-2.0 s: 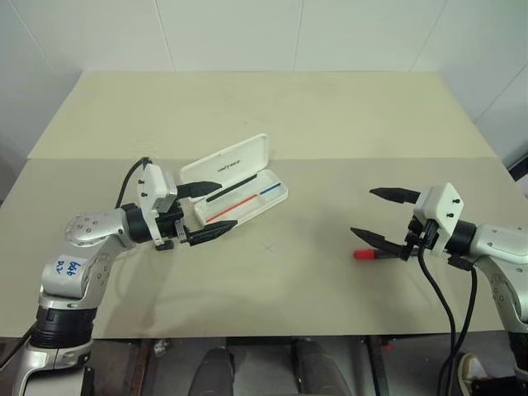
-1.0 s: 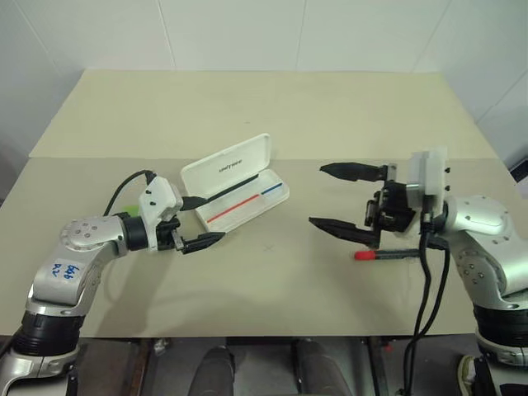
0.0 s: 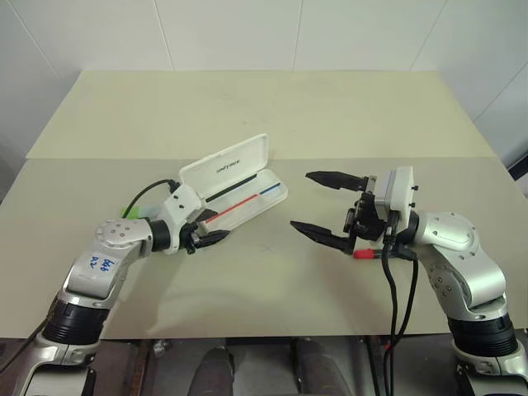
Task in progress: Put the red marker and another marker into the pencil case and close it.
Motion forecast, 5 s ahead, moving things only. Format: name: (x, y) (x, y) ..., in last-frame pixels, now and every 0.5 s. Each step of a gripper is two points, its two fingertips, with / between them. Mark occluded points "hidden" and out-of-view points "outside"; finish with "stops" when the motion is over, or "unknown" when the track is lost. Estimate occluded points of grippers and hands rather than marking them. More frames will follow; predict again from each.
white pencil case: (235, 185) (235, 185) (235, 180) (249, 195) (266, 217) (270, 227) stops
left gripper: (218, 214)/(230, 232) (224, 215)/(232, 228) (230, 222)/(233, 226) (233, 236)/(237, 241) (242, 254)/(244, 259) (241, 261)/(242, 266) (246, 258)/(246, 275) (240, 245)/(234, 286) (244, 221)/(238, 270) (250, 216)/(244, 266) (251, 214)/(246, 265)
right gripper: (304, 175)/(290, 222) (306, 171)/(289, 217) (307, 167)/(288, 214) (308, 172)/(291, 219) (330, 209)/(317, 257) (336, 215)/(323, 263) (329, 213)/(316, 262) (329, 219)/(318, 267) (367, 224)/(367, 269) (378, 228)/(384, 266) (383, 239)/(386, 262)

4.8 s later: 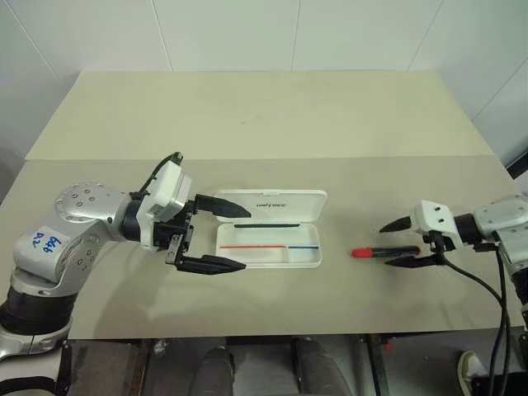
red-capped marker: (386, 252) (391, 256) (352, 253) (312, 250) (282, 244) (259, 238) (253, 235) (250, 233) stops
left gripper: (252, 215)/(247, 266) (249, 213)/(246, 263) (231, 218)/(226, 268) (212, 224)/(205, 273) (198, 230)/(192, 277) (188, 236)/(182, 281) (191, 234)/(186, 280) (195, 233)/(189, 279) (198, 233)/(192, 279) (181, 221)/(181, 266) (129, 198)/(144, 236)
right gripper: (379, 231)/(384, 263) (389, 252)/(390, 261) (351, 248)/(352, 259) (313, 244)/(313, 258) (284, 239)/(284, 252) (260, 232)/(262, 243) (255, 231)/(257, 245) (252, 229)/(254, 247) (261, 222)/(263, 254) (293, 204)/(293, 250) (317, 181)/(314, 230)

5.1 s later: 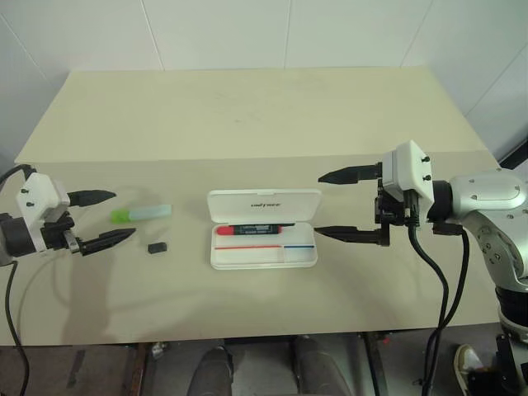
green highlighter: (142, 214) (142, 214) (142, 214) (142, 211) (142, 211) (145, 201) (143, 221) (172, 234) (210, 247) (232, 250) (243, 248)
left gripper: (116, 195)/(136, 229) (113, 180)/(130, 213) (132, 192)/(139, 224) (141, 200)/(145, 226) (144, 204)/(148, 222) (145, 194)/(149, 209) (142, 214)/(145, 230) (174, 225)/(174, 244) (211, 239)/(209, 259) (234, 242)/(231, 260) (245, 240)/(243, 257)
right gripper: (318, 180)/(314, 229) (314, 177)/(308, 226) (313, 179)/(304, 227) (313, 178)/(304, 226) (313, 177)/(304, 225) (314, 183)/(305, 230) (322, 191)/(313, 238) (322, 195)/(313, 240) (328, 199)/(316, 244) stops

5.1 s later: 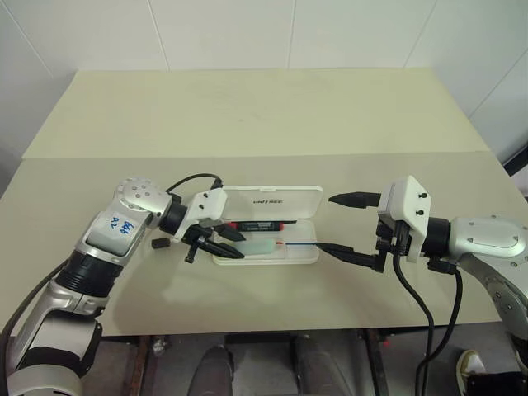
green highlighter: (245, 247) (255, 249) (258, 247) (254, 247) stops
left gripper: (247, 239)/(245, 257) (256, 241)/(255, 258) (258, 239)/(259, 255) (255, 238)/(254, 257) (254, 233)/(249, 266) (249, 234)/(243, 264) (238, 237)/(235, 257) (246, 244)/(247, 249) (250, 239)/(250, 243) (246, 229)/(246, 234) (244, 239)/(244, 243)
right gripper: (328, 199)/(315, 243) (335, 212)/(324, 258) (333, 213)/(323, 260) (330, 212)/(320, 259) (327, 212)/(317, 260) (326, 211)/(315, 258) (325, 210)/(314, 257) stops

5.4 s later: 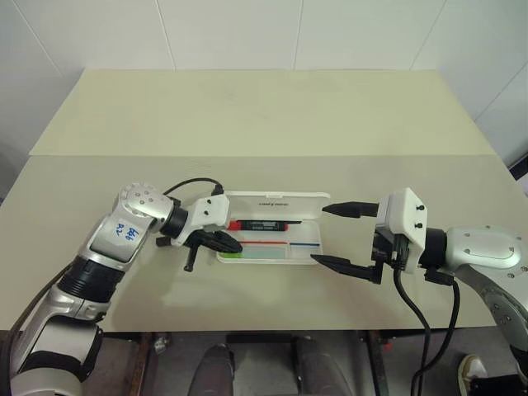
small black eraser: (164, 241) (164, 241) (164, 241) (164, 241) (164, 241) (164, 241) (169, 238) (170, 237) (167, 235) (175, 231) (203, 241)
left gripper: (242, 246)/(242, 251) (225, 244)/(222, 263) (205, 242)/(198, 277) (177, 238)/(171, 282) (134, 225)/(139, 262) (150, 220)/(155, 255) (158, 215)/(167, 247) (170, 216)/(179, 245) (173, 226)/(177, 239) (182, 227)/(183, 234) (211, 237)/(211, 246)
right gripper: (322, 209)/(309, 256) (320, 207)/(309, 254) (320, 205)/(309, 252) (317, 203)/(308, 252) (314, 195)/(303, 244) (313, 197)/(302, 246) (313, 196)/(301, 245) (312, 197)/(300, 246) (311, 198)/(299, 247) (311, 200)/(299, 248) (310, 203)/(299, 251)

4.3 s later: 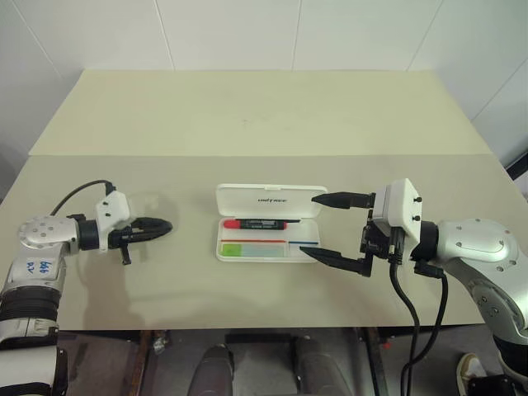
small black eraser: (163, 227) (192, 237) (235, 240) (271, 242) (290, 245) (302, 247) (308, 250) (309, 254) stops
left gripper: (171, 223)/(172, 229) (200, 233)/(200, 241) (242, 237)/(242, 246) (279, 239)/(278, 248) (298, 243)/(298, 250) (310, 244)/(309, 251) (314, 238)/(314, 257) (312, 230)/(310, 269) (288, 227)/(285, 267) (253, 204)/(252, 235) (214, 175)/(215, 192)
right gripper: (311, 199)/(299, 247) (310, 202)/(299, 250) (329, 213)/(317, 260) (343, 221)/(330, 268) (344, 220)/(330, 267) (341, 217)/(327, 264) (339, 215)/(324, 262) (337, 216)/(322, 263) (333, 219)/(319, 266) (332, 217)/(320, 264) (329, 209)/(318, 257)

